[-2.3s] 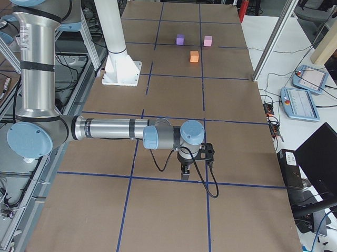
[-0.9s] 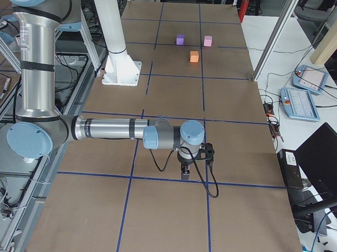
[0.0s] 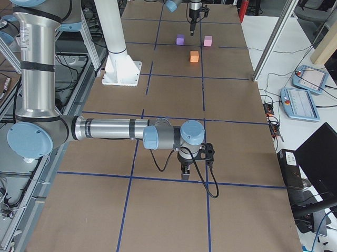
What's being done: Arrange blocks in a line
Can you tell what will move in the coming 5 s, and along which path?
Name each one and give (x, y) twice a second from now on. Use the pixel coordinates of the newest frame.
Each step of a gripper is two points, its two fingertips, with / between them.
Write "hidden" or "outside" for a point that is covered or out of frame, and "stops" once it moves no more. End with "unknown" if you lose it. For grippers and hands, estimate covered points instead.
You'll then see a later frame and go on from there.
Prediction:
orange block: (194, 57) (194, 57) (194, 57) (194, 57) (194, 57) (195, 56) (195, 53) (196, 50) (195, 46) (194, 42) (194, 39)
right gripper: (192, 36)/(192, 31) (193, 43)/(193, 38) (194, 51)/(194, 45) (195, 58)/(195, 53) (195, 59)/(195, 54) (195, 59)/(195, 54) (196, 55)/(196, 51) (197, 52)/(197, 48) (196, 48)/(196, 44) (195, 44)/(195, 40) (195, 41)/(195, 37)

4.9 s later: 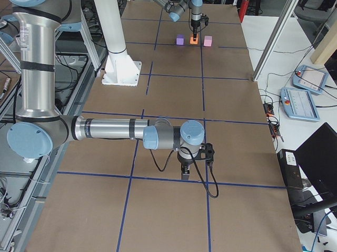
right gripper: (194, 41)/(194, 37) (195, 41)/(195, 37) (196, 40)/(196, 37) (196, 40)/(196, 36) (196, 40)/(196, 36) (200, 31)/(200, 27) (204, 19)/(204, 15) outside outside outside outside

